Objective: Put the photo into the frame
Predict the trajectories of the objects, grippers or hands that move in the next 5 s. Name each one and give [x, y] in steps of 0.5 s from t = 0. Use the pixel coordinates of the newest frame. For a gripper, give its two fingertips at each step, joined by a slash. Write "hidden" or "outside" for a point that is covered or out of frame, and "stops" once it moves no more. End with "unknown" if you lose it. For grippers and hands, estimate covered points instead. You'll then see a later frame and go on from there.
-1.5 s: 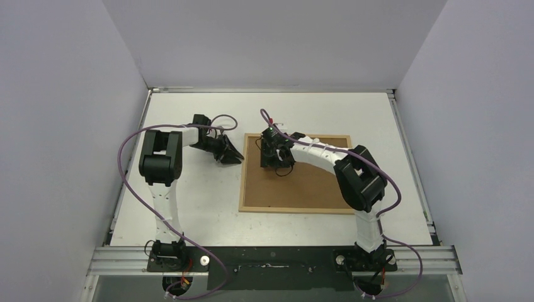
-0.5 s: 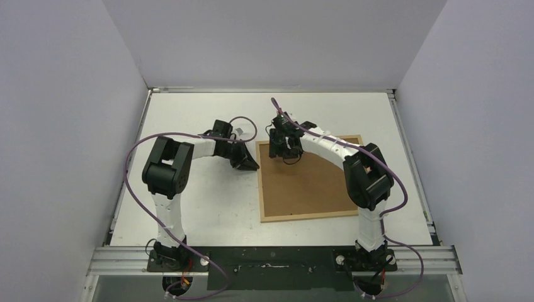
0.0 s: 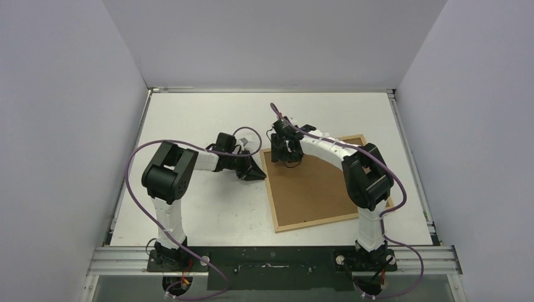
robot's left gripper: [265, 177]/[265, 177] [255, 159]/[256, 157] [260, 157]/[262, 155] stops
robot's right gripper: [275, 161]/[286, 161] [274, 166]/[285, 165] [267, 164]/[278, 163] stops

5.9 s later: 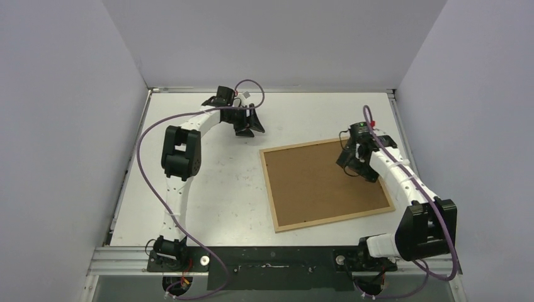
wooden picture frame with brown backing: [323, 180] [320, 181] [317, 182] [312, 183] [303, 181] [295, 179] [295, 179] [295, 179] [298, 181] [303, 182] [304, 182]
robot's left gripper: [256, 134]/[264, 130] [261, 139]/[269, 136] [264, 145]/[270, 142] [259, 161]/[263, 159] [249, 180]/[252, 179] [246, 198]/[253, 197] [247, 170]/[253, 166] [251, 172]/[253, 171] [256, 177]/[257, 176] stops
robot's right gripper: [345, 167]/[365, 178] [370, 196]/[387, 215] [355, 197]/[367, 218] [346, 190]/[363, 208] [328, 162]/[348, 172] [318, 152]/[338, 159] [301, 151]/[320, 156] [263, 185]/[277, 187] [262, 190]/[276, 190] [264, 197]/[277, 196] [261, 200]/[276, 197]

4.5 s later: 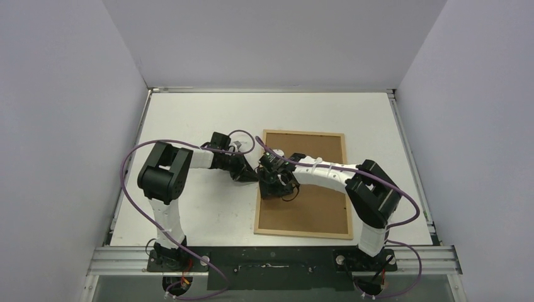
robot's right gripper: [263, 198]/[277, 196] [261, 200]/[276, 197] [261, 202]/[276, 197] [263, 204]/[277, 199] [265, 204]/[276, 199] [267, 196]/[277, 196] [266, 172]/[277, 174] [268, 176]/[283, 177] stops

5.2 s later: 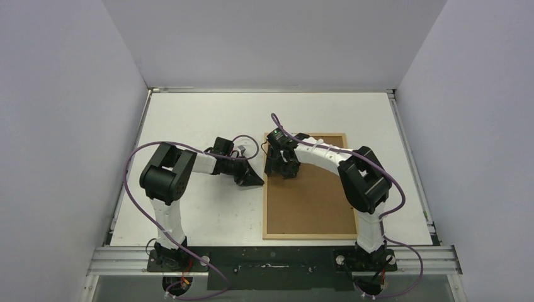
robot's left gripper: [264, 184]/[264, 184] [264, 184]/[264, 184] [264, 184]/[264, 184] [264, 184]/[264, 184] [257, 183]/[257, 183] [253, 160]/[257, 156] [255, 161]/[264, 154] [266, 170]/[267, 169] [263, 182]/[264, 181] [239, 156]/[247, 149] [242, 159]/[246, 155]
robot's right gripper: [268, 176]/[282, 178] [269, 176]/[281, 178] [269, 177]/[278, 178] [270, 178]/[278, 179] [269, 176]/[277, 177] [299, 148]/[312, 153] [344, 155]/[362, 167] [331, 148]/[348, 159] [313, 132]/[329, 138] [297, 133]/[316, 133] [263, 146]/[275, 141]

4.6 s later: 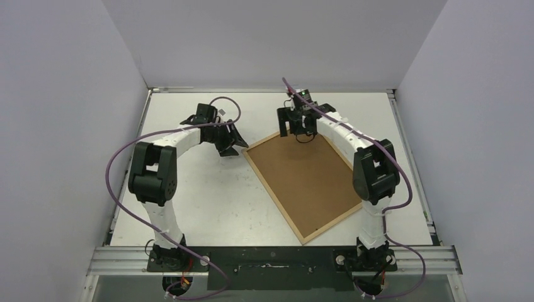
robot's left gripper: [240, 152]/[247, 146] [242, 160]/[247, 156] stops
robot's right gripper: [282, 133]/[301, 130] [259, 153]/[271, 148] [255, 162]/[266, 157] [253, 158]/[264, 155] [251, 156]/[262, 153] [253, 158]/[263, 153] [252, 159]/[263, 153] [253, 159]/[264, 153] [254, 160]/[263, 154] [254, 159]/[260, 156] [254, 160]/[256, 159]

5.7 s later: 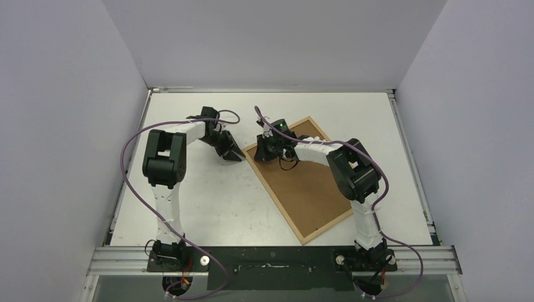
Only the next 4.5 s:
robot's left gripper: [242, 160]/[244, 157] [242, 159]/[246, 156] [245, 159]/[248, 155] [245, 160]/[248, 157] [246, 160]/[248, 158] [245, 160]/[248, 156] [235, 132]/[245, 128] [244, 138]/[252, 134] [249, 143]/[256, 140] [245, 154]/[248, 153]
robot's right gripper: [257, 159]/[257, 159] [255, 159]/[257, 159] [254, 160]/[256, 159] [254, 159]/[257, 158] [258, 159]/[261, 158] [266, 159]/[270, 158] [319, 150]/[333, 156] [360, 185]/[375, 201] [346, 191]/[359, 209] [347, 176]/[362, 189]

